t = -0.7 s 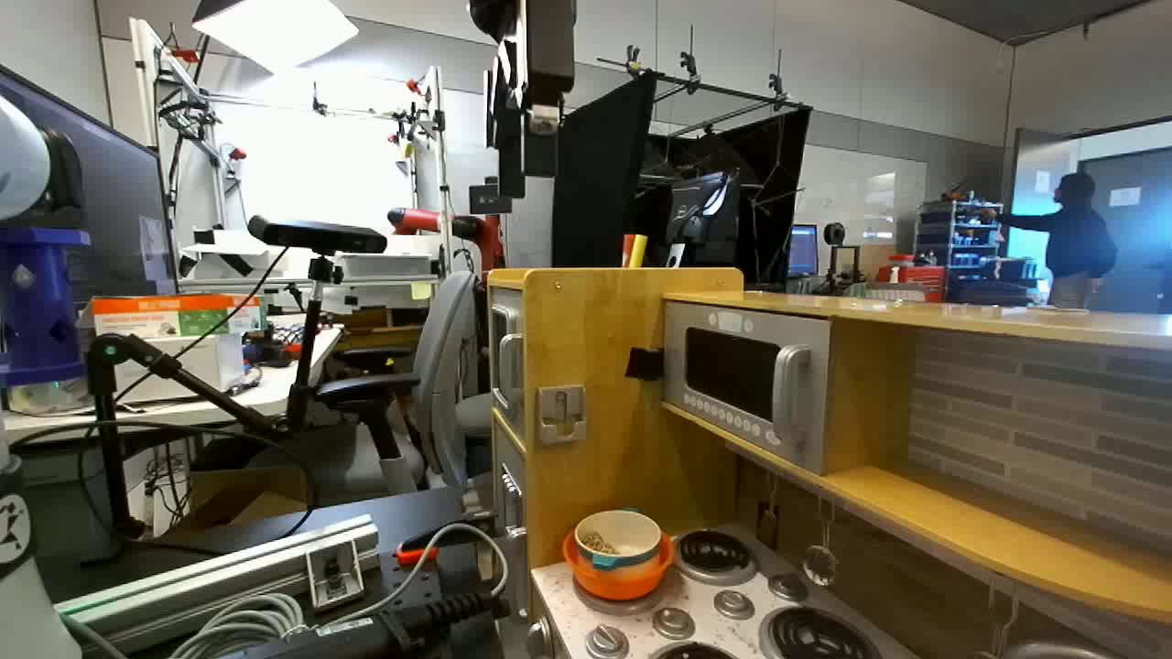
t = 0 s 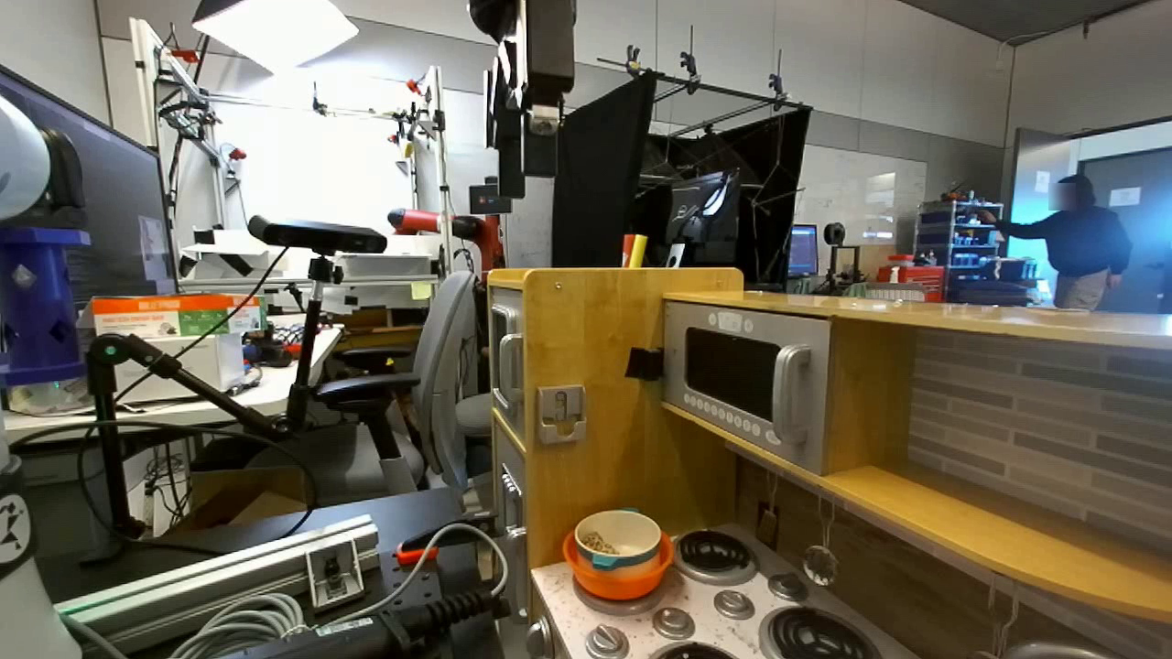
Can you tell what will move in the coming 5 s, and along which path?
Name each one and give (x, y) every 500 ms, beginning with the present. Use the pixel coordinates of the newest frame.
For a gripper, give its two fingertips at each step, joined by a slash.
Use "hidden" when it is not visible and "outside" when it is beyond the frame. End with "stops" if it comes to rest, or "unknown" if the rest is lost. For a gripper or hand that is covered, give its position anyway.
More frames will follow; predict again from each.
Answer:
gripper: (539, 174)/(513, 197) (539, 174)/(513, 197) (539, 174)/(513, 197) (544, 174)/(516, 196) (619, 190)/(570, 212) (687, 388)/(622, 364) (731, 506)/(664, 462) (721, 514)/(659, 474) (690, 521)/(633, 485) (649, 514)/(597, 483) (647, 517)/(594, 487)

